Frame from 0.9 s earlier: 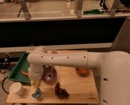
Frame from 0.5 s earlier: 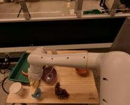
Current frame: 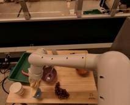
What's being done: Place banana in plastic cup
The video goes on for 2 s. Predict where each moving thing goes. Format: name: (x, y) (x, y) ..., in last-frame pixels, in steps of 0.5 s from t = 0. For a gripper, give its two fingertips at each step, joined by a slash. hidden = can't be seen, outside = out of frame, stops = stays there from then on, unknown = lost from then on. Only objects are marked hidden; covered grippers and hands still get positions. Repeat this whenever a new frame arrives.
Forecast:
yellow banana: (34, 89) (35, 92) (36, 93) stops
robot's right gripper: (34, 87)/(33, 87) (35, 91)/(33, 90) (40, 93)/(29, 89) (42, 93)/(26, 87) (42, 93)/(27, 86)

